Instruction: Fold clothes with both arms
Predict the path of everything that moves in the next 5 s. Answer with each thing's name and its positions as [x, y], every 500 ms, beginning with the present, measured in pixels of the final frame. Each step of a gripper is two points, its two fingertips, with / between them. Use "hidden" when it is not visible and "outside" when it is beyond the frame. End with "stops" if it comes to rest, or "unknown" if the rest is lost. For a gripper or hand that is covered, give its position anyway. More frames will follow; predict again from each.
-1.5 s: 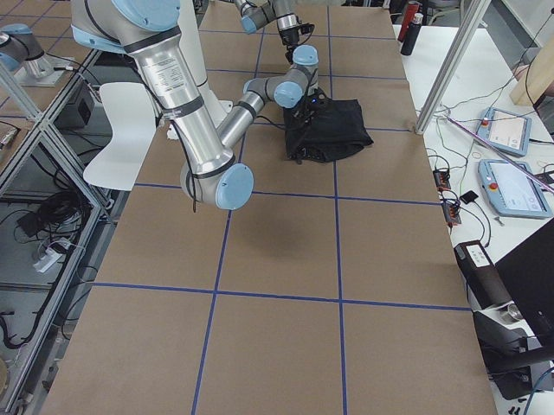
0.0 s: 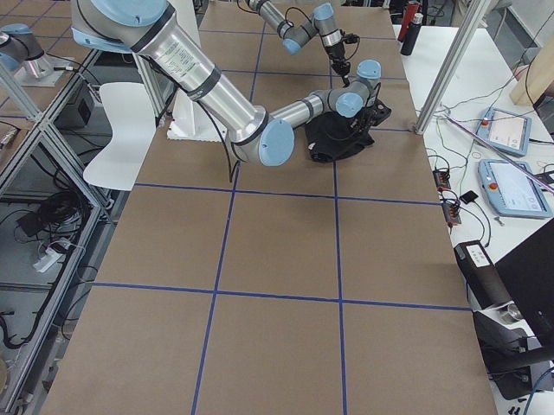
robot's left gripper: [346, 84]/[346, 84] [364, 80]/[368, 81] [364, 68]/[371, 70] [358, 48]/[358, 53] [345, 16]/[340, 24] outside/[325, 6] outside/[316, 4] outside/[311, 2] outside outside outside
robot's right gripper: [360, 133]/[360, 134] [381, 134]/[373, 144] [390, 137]/[380, 151] [387, 154]/[382, 171] [377, 186]/[376, 208] [350, 204]/[352, 229] [329, 209]/[331, 234] [322, 204]/[324, 229] [320, 205]/[323, 230] [314, 215]/[319, 240] [306, 232]/[311, 258]

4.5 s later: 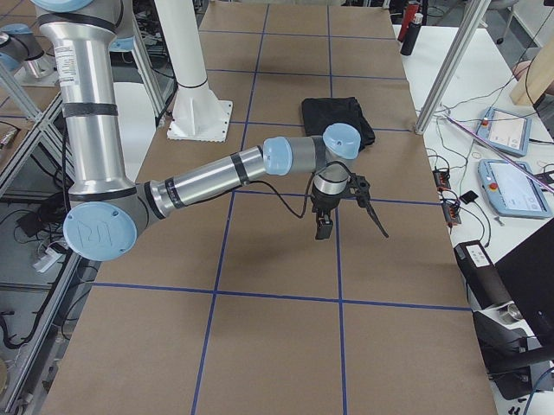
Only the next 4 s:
robot's right gripper: [315, 213]/[319, 238] [306, 231]/[311, 258] [306, 234]/[309, 262] [305, 235]/[308, 262] stops

